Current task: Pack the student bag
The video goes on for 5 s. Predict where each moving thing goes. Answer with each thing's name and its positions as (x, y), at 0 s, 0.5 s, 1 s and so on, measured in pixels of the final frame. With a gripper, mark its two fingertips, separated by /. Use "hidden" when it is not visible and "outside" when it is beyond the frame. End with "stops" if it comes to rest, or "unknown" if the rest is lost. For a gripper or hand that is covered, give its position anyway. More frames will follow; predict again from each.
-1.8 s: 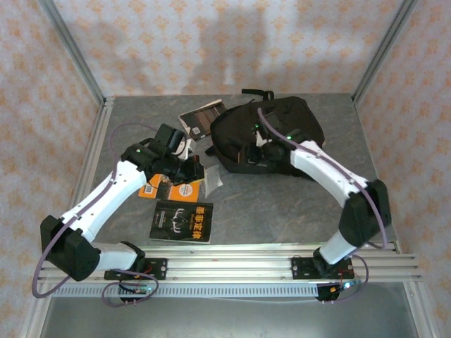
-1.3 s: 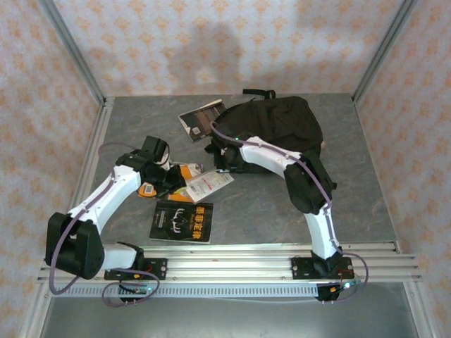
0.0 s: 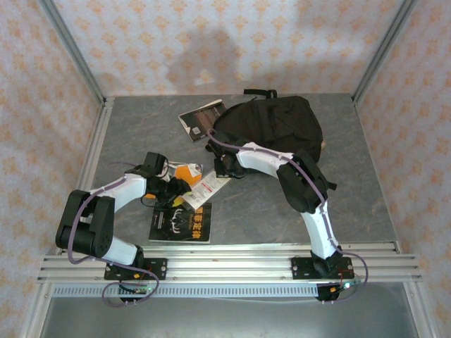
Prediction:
white booklet: (206, 189) (208, 187) (198, 174) (197, 175) (198, 153) (199, 131) (218, 127) (231, 125) (241, 127) (247, 130) (253, 134)
robot's left gripper: (182, 200)/(190, 193) (192, 195)/(194, 194) (190, 179)/(190, 179) (188, 180)/(188, 180) (186, 179)/(186, 179) (183, 139)/(183, 139) (211, 139)/(211, 139) (225, 127)/(225, 127) (236, 129)/(236, 129) (238, 131)/(239, 131) (236, 145)/(237, 145)
robot's right gripper: (223, 175)/(225, 175) (223, 175)/(225, 175) (214, 150)/(228, 149) (230, 126)/(251, 126) (245, 130)/(245, 130) (262, 115)/(262, 115) (259, 121)/(259, 121) (252, 116)/(268, 117) (245, 107)/(270, 111) (268, 106)/(268, 106) (275, 97)/(275, 97)

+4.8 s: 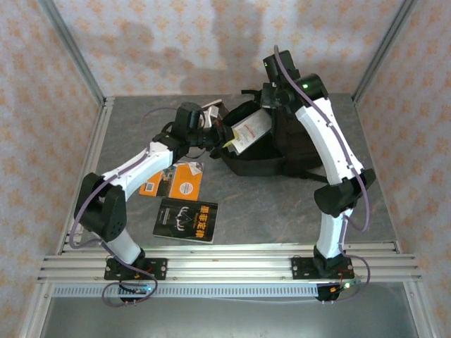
white booklet: (250, 131) (257, 137) (264, 144) hidden hidden hidden hidden hidden hidden hidden hidden
black book with antlers: (186, 220) (186, 220) (186, 220) (186, 220) (186, 220) (186, 220) (186, 220) (192, 214) (201, 207) (202, 206) (205, 204)
robot's left gripper: (237, 137)/(237, 136) (244, 140)/(244, 140) (258, 139)/(263, 135) (228, 136)/(242, 130) (170, 181)/(186, 173) (150, 210)/(167, 202) (154, 214)/(169, 207) (161, 214)/(173, 207) (170, 211)/(182, 205) (175, 194)/(189, 189) (185, 194)/(199, 191)
robot's right gripper: (275, 98)/(275, 98) (274, 98)/(274, 98) (273, 101)/(273, 101) (289, 100)/(289, 100) (228, 135)/(245, 132) (218, 204)/(218, 204) (225, 222)/(225, 222) (222, 205)/(222, 205) (223, 175)/(229, 173) (232, 211)/(232, 211) (234, 206)/(234, 206)

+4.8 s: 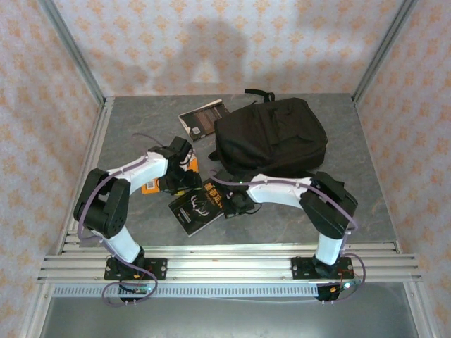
black book with antlers: (202, 206) (210, 201) (213, 201) (213, 201) (212, 201) (212, 200) (215, 199) (219, 198) (220, 178) (219, 153) (221, 133)
robot's left gripper: (184, 192)/(198, 188) (191, 199)/(204, 196) (191, 198)/(204, 194) (195, 198)/(207, 195) (196, 196)/(209, 191) (196, 197)/(209, 192) (204, 191)/(213, 185) (216, 194)/(218, 193) (209, 177)/(211, 176) (217, 147)/(218, 146) (220, 134)/(221, 133)
robot's right gripper: (233, 211)/(233, 211) (241, 192)/(241, 192) (235, 194)/(245, 193) (231, 204)/(235, 205) (231, 205)/(234, 205) (231, 205)/(234, 206) (233, 205)/(235, 206) (235, 205)/(238, 206) (237, 178)/(260, 179) (228, 143)/(247, 152) (230, 129)/(237, 148)

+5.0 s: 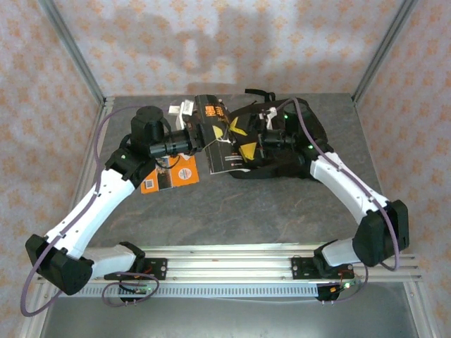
black book with antlers: (221, 133) (237, 127) (245, 131) (255, 117) (262, 108) (269, 104) (273, 101) (265, 102) (261, 103) (249, 107) (201, 131)
robot's left gripper: (220, 134)/(221, 133) (227, 129)/(228, 128) (234, 134)/(236, 132) (222, 127)/(230, 117) (227, 108)/(229, 92) (226, 116)/(229, 99) (225, 128)/(229, 111) (247, 126)/(250, 109) (244, 113)/(245, 105) (241, 113)/(241, 110) (177, 125)/(180, 123)
robot's right gripper: (230, 129)/(237, 149) (248, 119)/(248, 136) (250, 124)/(252, 129) (265, 115)/(266, 118) (270, 104)/(271, 108) (270, 105)/(271, 108) (282, 100)/(282, 104) (272, 101)/(272, 105) (268, 103)/(268, 106) (267, 101)/(270, 115) (259, 114)/(280, 125)

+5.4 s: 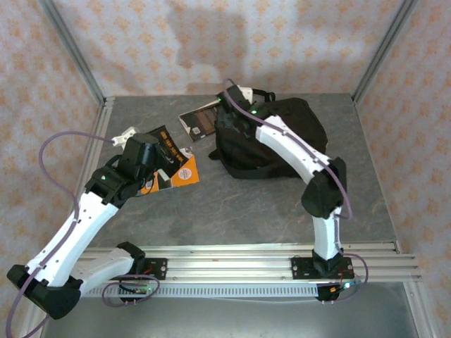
white booklet: hidden hidden (264, 154) (264, 155) (264, 156) (264, 155) (264, 154) (266, 148) (268, 143) (268, 136) (268, 130)
black book with antlers: (156, 154) (154, 158) (154, 159) (197, 145) (238, 130) (242, 120) (242, 128) (241, 138) (258, 142) (270, 136) (282, 130)
black backpack: (270, 138) (270, 138) (270, 138) (272, 137) (270, 140) (269, 141) (270, 140) (272, 137) (275, 134) (280, 130) (284, 127)
robot's left gripper: (154, 153)/(157, 150) (150, 158)/(153, 156) (149, 160)/(152, 158) (189, 143)/(192, 141) (225, 127)/(227, 125) (232, 118)/(234, 115) (233, 121)/(235, 118) (226, 134)/(229, 133) (249, 139)/(252, 137) (274, 136)/(282, 129) (254, 116)/(269, 108)
robot's right gripper: (225, 117)/(252, 119) (209, 120)/(232, 118) (232, 119)/(233, 119) (250, 100)/(250, 100) (245, 103)/(256, 103) (261, 103)/(279, 104) (270, 120)/(272, 120) (282, 102)/(282, 102) (283, 99)/(283, 99) (290, 96)/(290, 96) (307, 81)/(307, 81)

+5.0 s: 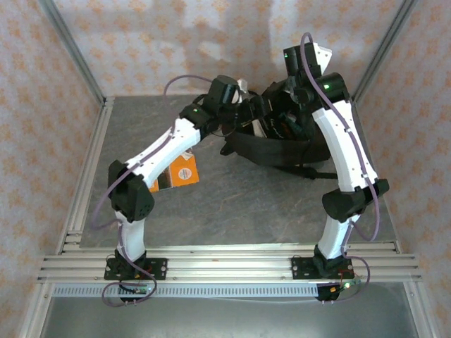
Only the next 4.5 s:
white booklet: (268, 130) hidden (253, 181) (253, 181) hidden hidden hidden hidden hidden hidden
black book with antlers: (282, 130) (266, 161) (240, 168) hidden hidden hidden hidden hidden hidden hidden
black backpack: (284, 127) (277, 156) (255, 162) stops
peach paperback book: hidden hidden (306, 146) (306, 146) (305, 146) (305, 146) (306, 133) (309, 110) (311, 87) (257, 116)
robot's left gripper: (254, 117)/(269, 108) (217, 126)/(233, 119) (183, 137)/(200, 127) (219, 136)/(237, 133) (238, 160)/(249, 159) (239, 166)/(250, 166) (239, 168)/(249, 168) (236, 166)/(248, 166) (220, 128)/(238, 126) (205, 121)/(222, 114)
robot's right gripper: (307, 80)/(307, 80) (288, 121)/(288, 121) (230, 136)/(250, 135) (321, 113)/(341, 127) (315, 133)/(333, 145) (311, 136)/(323, 144) (312, 137)/(315, 139) (324, 133)/(325, 134) (330, 72)/(332, 73) (275, 98)/(276, 99)

